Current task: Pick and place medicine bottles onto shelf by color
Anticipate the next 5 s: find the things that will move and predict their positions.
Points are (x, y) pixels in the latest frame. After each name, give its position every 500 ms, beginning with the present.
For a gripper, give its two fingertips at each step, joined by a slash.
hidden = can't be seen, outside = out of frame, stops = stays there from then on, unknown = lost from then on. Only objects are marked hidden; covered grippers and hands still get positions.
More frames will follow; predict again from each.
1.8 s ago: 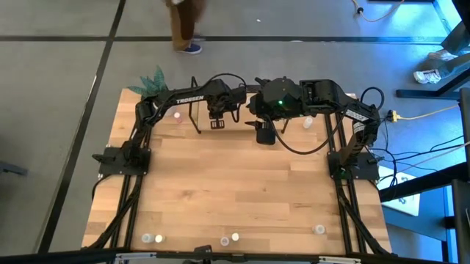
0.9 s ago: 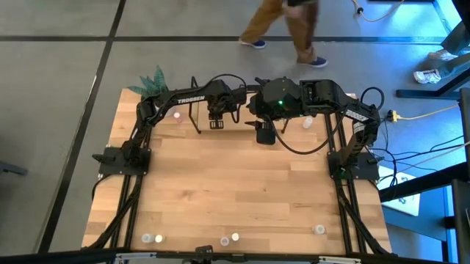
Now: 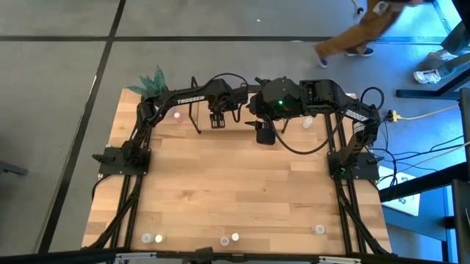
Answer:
robot's left gripper: (214, 106)/(214, 115) (213, 104)/(214, 114) (211, 106)/(214, 113) (208, 123)/(209, 123) (214, 122)/(214, 122) (212, 120)/(212, 120) (212, 119)/(212, 119) (212, 118)/(212, 118) (213, 116)/(213, 116) (213, 117)/(213, 117) (211, 119)/(211, 119)

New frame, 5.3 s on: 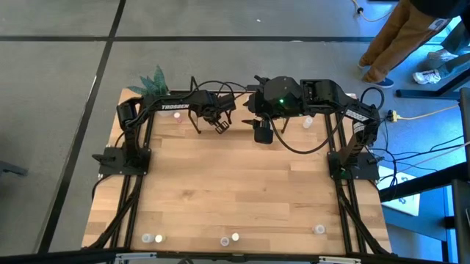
robot's left gripper: (213, 118)/(213, 118) (213, 116)/(213, 116) (216, 114)/(216, 114) (208, 114)/(208, 114) (196, 125)/(196, 125) (189, 135)/(189, 135) (189, 138)/(189, 138) (184, 139)/(184, 139) (180, 142)/(180, 142) (179, 148)/(179, 148) (176, 154)/(176, 154)
robot's right gripper: (242, 121)/(244, 106) (242, 121)/(244, 106) (242, 121)/(244, 106) (246, 129)/(246, 114) (265, 139)/(263, 124) (271, 163)/(266, 148) (257, 169)/(253, 153) (249, 191)/(245, 176) (248, 205)/(244, 189) (249, 215)/(244, 199) (244, 238)/(239, 223)

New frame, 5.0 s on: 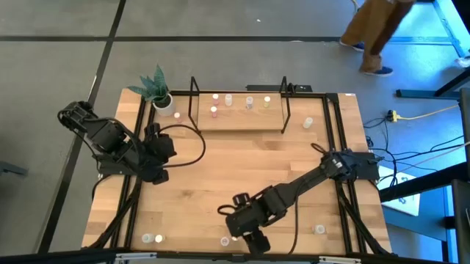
robot's left gripper: (176, 154)/(176, 154) (175, 155)/(175, 155) (175, 157)/(175, 158) (177, 169)/(177, 169) stops
robot's right gripper: (244, 238)/(239, 223) (237, 239)/(230, 226) (238, 239)/(233, 225) (240, 240)/(234, 226) (240, 245)/(233, 232) (238, 243)/(231, 230) (236, 244)/(230, 232) (234, 243)/(230, 234) (234, 239)/(232, 234) (232, 224)/(230, 218) (231, 179)/(232, 173)

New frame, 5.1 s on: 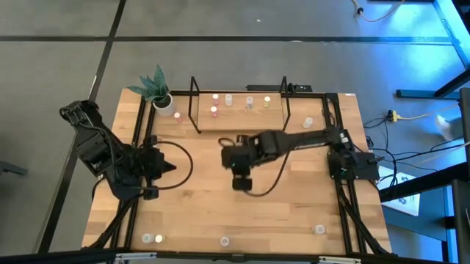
robot's left gripper: (176, 168)/(176, 168) (178, 165)/(178, 165) (181, 155)/(181, 155) (184, 144)/(184, 144) (185, 139)/(185, 139) (186, 136)/(186, 136) (186, 136)/(186, 136) (186, 136)/(186, 136) (186, 136)/(186, 136) (186, 129)/(186, 129) (186, 129)/(186, 129)
robot's right gripper: (234, 169)/(234, 163) (246, 140)/(247, 135) (261, 126)/(262, 120) (262, 126)/(265, 121) (257, 117)/(261, 113) (259, 109)/(263, 106) (258, 113)/(261, 108) (259, 114)/(259, 109) (260, 113)/(260, 108) (264, 117)/(264, 113) (262, 117)/(262, 112)

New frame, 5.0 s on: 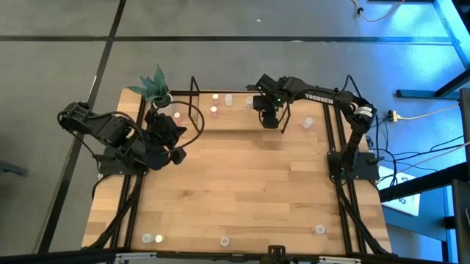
robot's right gripper: (262, 116)/(262, 112) (263, 117)/(263, 112) (262, 117)/(262, 112) (264, 117)/(264, 113) (264, 118)/(264, 113) (265, 119)/(265, 111) (265, 118)/(266, 110) (266, 119)/(266, 110) (266, 118)/(266, 110) (266, 112)/(268, 103) (263, 122)/(263, 113)

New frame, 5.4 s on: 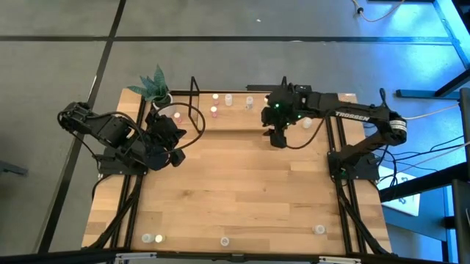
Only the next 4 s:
robot's left gripper: (186, 132)/(186, 132) (186, 132)/(186, 132) (186, 132)/(186, 132) (186, 132)/(186, 132) (186, 132)/(186, 132) (186, 132)/(186, 132) (186, 132)/(186, 132) (185, 139)/(185, 139) (177, 164)/(178, 165)
robot's right gripper: (263, 135)/(263, 127) (264, 128)/(264, 128) (266, 124)/(266, 124) (266, 119)/(266, 119) (266, 122)/(266, 122) (268, 118)/(268, 117) (268, 121)/(268, 120) (261, 126)/(261, 126) (259, 153)/(259, 153)

